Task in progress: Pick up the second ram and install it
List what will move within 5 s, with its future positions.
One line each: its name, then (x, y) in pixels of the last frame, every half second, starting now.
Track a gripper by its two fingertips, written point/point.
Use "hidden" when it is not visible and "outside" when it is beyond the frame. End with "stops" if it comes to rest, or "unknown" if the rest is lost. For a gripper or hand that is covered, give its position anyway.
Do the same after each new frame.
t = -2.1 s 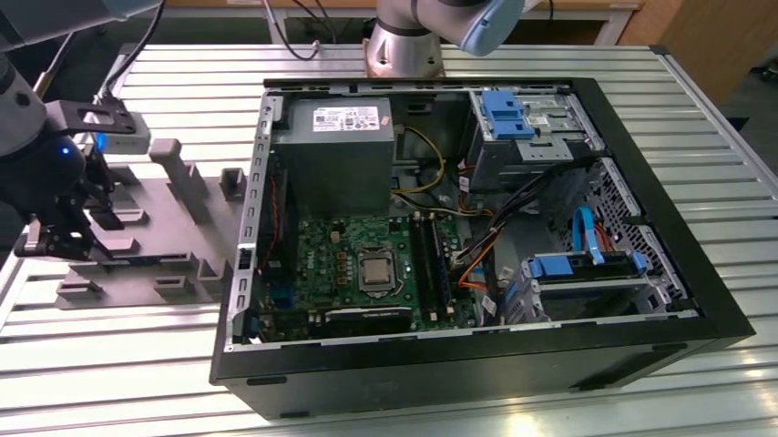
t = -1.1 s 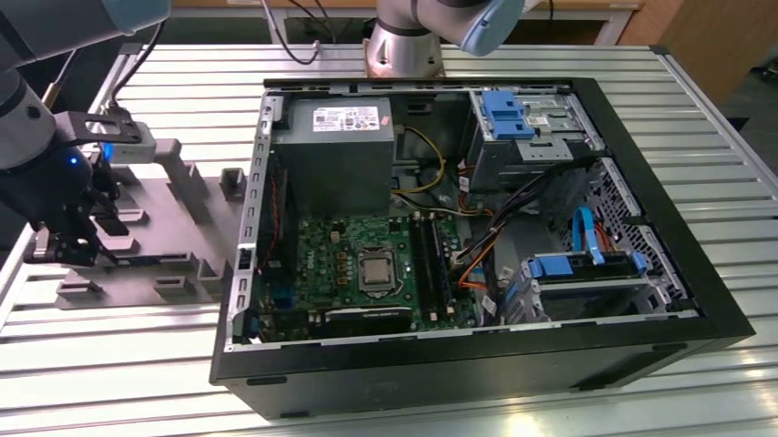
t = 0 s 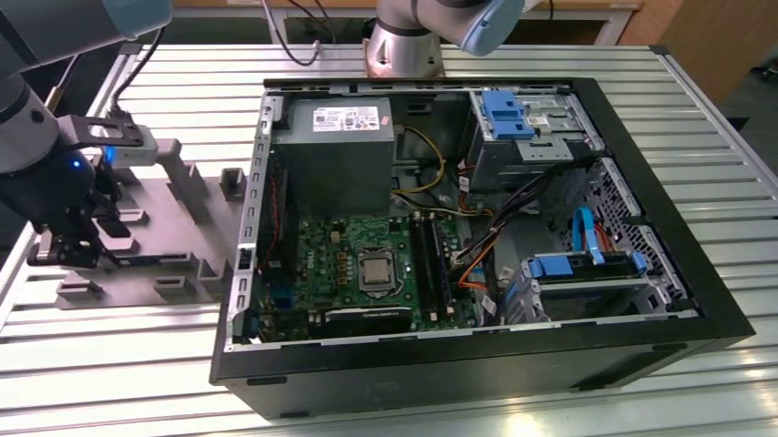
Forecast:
gripper: (125, 242)/(116, 270) (129, 246)/(120, 273) (132, 249)/(123, 276) (133, 252)/(126, 276) (133, 254)/(127, 275) (133, 254)/(127, 275) (133, 254)/(127, 275) (132, 255)/(125, 276) (131, 257)/(126, 274) (131, 262)/(128, 271) (132, 264)/(130, 272)

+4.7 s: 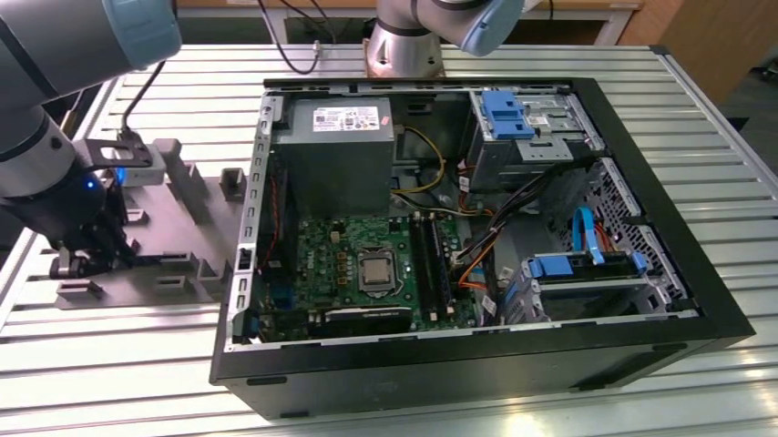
RAM stick: (132, 262) (132, 262) (132, 262) (132, 262) (131, 261) (126, 257) (122, 253) (117, 249) (114, 246) stops
gripper: (131, 263)/(129, 272) (133, 264)/(130, 273) (132, 266)/(131, 271) (132, 267)/(131, 270) (132, 267)/(131, 270) (130, 265)/(129, 268) (124, 259)/(123, 262) (118, 253)/(117, 256) stops

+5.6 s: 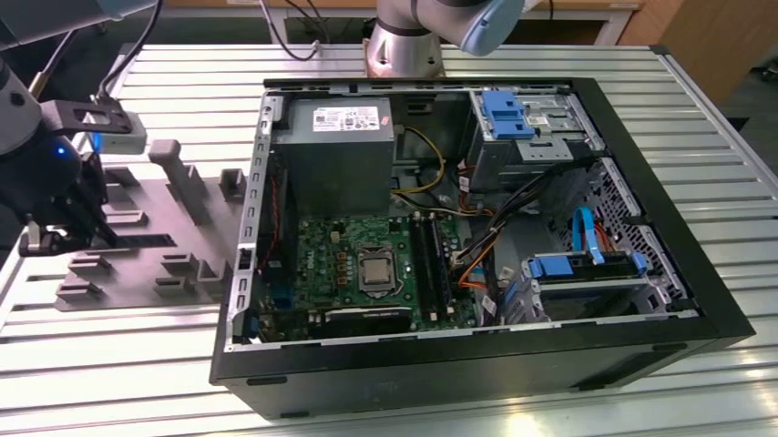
RAM stick: (111, 243) (109, 241) (107, 239) (105, 237) (101, 232) (96, 226) (90, 218) (83, 210) (77, 203) (71, 195) (63, 186)
gripper: (113, 248)/(111, 251) (111, 247)/(110, 250) (110, 245)/(109, 248) (108, 243)/(107, 247) (103, 239)/(102, 242) (97, 233)/(96, 236) (90, 226)/(89, 229) (84, 220)/(82, 223) (76, 213)/(75, 216) (68, 205)/(67, 208) (61, 197)/(59, 201)

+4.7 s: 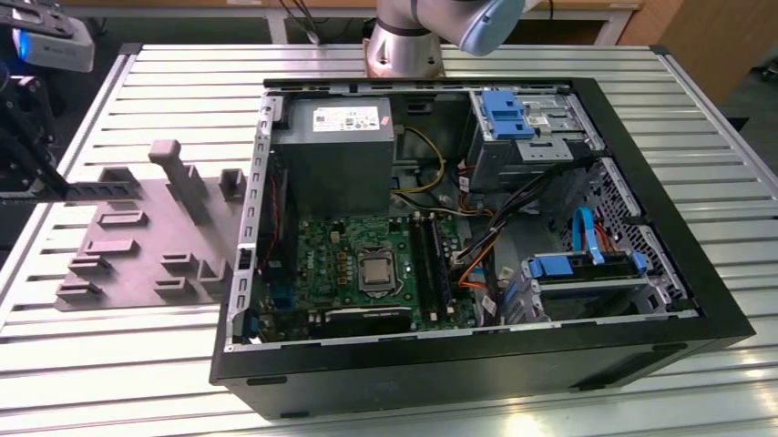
RAM stick: (68, 192) (60, 183) (51, 174) (42, 164) (34, 155) (25, 146) (16, 136) (10, 128) (5, 121) (9, 118) (20, 118)
gripper: (65, 202)/(63, 205) (58, 195)/(56, 198) (51, 188)/(49, 191) (41, 178)/(39, 182) (31, 168)/(29, 172) (22, 159)/(19, 163) (12, 150)/(10, 154) (0, 139)/outside outside outside (13, 133)/(11, 137)

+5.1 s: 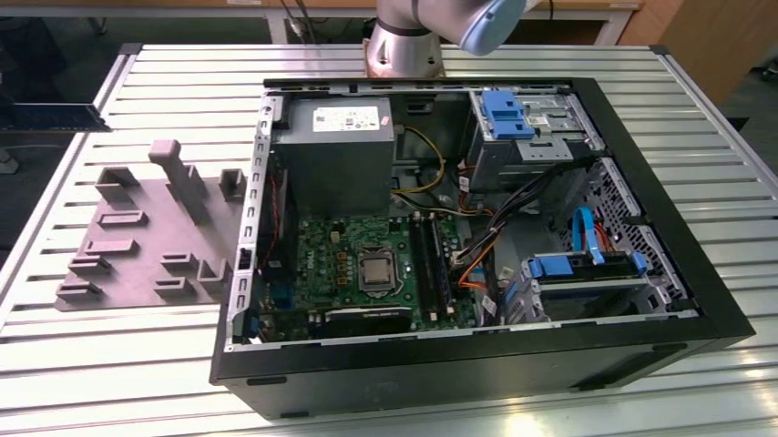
RAM stick: (22, 118) (49, 117) (76, 116) (104, 116) (131, 115) (159, 115) (186, 114) (214, 113) (242, 113) (269, 112) (296, 111)
gripper: (18, 133)/(16, 137) (46, 133)/(43, 136) (75, 132)/(73, 135) (104, 131)/(102, 135) (132, 130)/(131, 134) (159, 130)/(158, 133) (187, 129)/(185, 132) (214, 128)/(213, 132) (240, 127)/(239, 131) (266, 127)/(265, 130) (292, 126)/(292, 130)

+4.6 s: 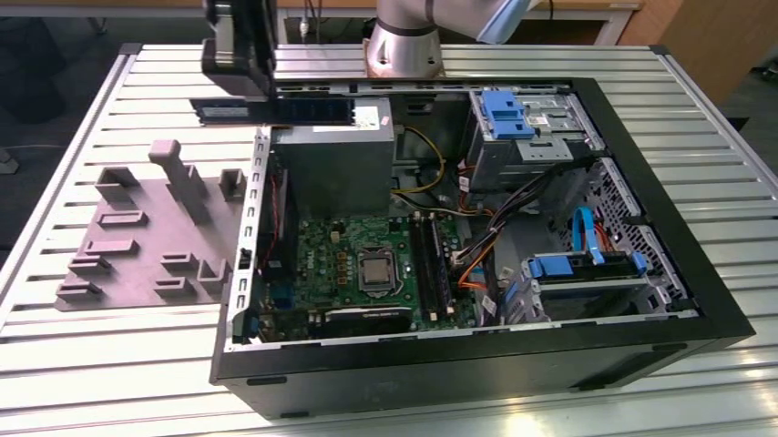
RAM stick: (275, 112) (301, 110) (328, 110) (351, 110) (373, 109) stops
gripper: (271, 127)/(271, 130) (298, 126)/(297, 129) (323, 125)/(323, 129) (349, 124)/(349, 128) (365, 124)/(365, 127) stops

